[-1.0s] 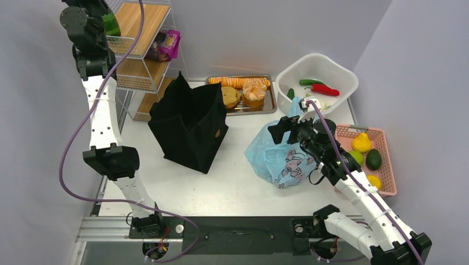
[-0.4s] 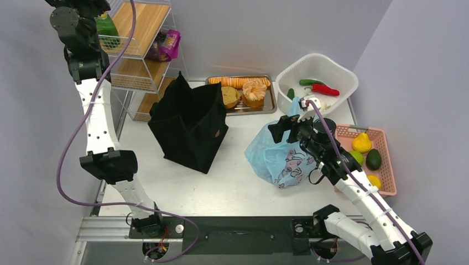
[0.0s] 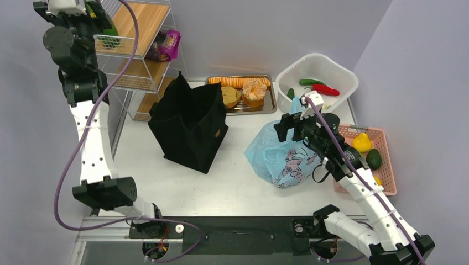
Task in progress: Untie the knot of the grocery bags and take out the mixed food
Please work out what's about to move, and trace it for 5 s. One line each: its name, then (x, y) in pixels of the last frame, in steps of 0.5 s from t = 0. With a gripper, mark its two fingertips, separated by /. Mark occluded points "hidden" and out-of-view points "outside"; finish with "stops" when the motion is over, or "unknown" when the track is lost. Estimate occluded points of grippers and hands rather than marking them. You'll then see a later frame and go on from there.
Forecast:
light blue plastic grocery bag: (284, 150) (284, 150) (274, 154) (252, 165) (252, 166) (249, 167) (247, 162) (251, 146) (256, 130) (234, 91) (194, 67)
robot's left gripper: outside (157, 52)/(179, 72) (191, 85)/(205, 103) (188, 101)/(203, 117) (193, 114)/(203, 133) (197, 113)/(207, 131) (193, 102)/(207, 114) (228, 82)/(236, 103) (264, 119)/(267, 139) (217, 66)/(218, 67) (165, 71)/(166, 72)
robot's right gripper: (275, 125)/(297, 118) (319, 134)/(346, 130) (302, 143)/(304, 142) (276, 179)/(277, 178) (276, 155)/(287, 136) (272, 145)/(287, 136) (274, 149)/(275, 148) (274, 119)/(275, 117) (251, 121)/(252, 118) (280, 88)/(307, 72) (261, 90)/(283, 76)

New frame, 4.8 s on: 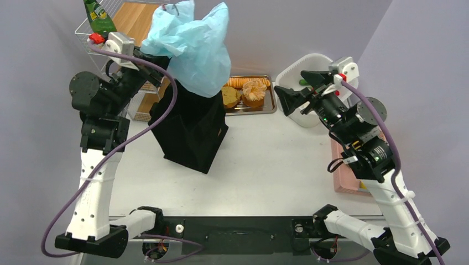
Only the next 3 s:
light blue plastic grocery bag: (193, 47) (195, 90) (197, 109) (196, 116) (192, 120) stops
robot's left gripper: (173, 46)/(175, 47) (175, 100)/(176, 101) (183, 121)/(184, 122) (177, 128)/(178, 129) (173, 122)/(185, 134) (172, 93)/(185, 109) (153, 74)/(176, 85)
robot's right gripper: (275, 85)/(300, 71) (257, 95)/(277, 80) (258, 100)/(279, 84) (260, 103)/(280, 88) (261, 104)/(281, 89) (258, 105)/(277, 91) (263, 107)/(284, 94)

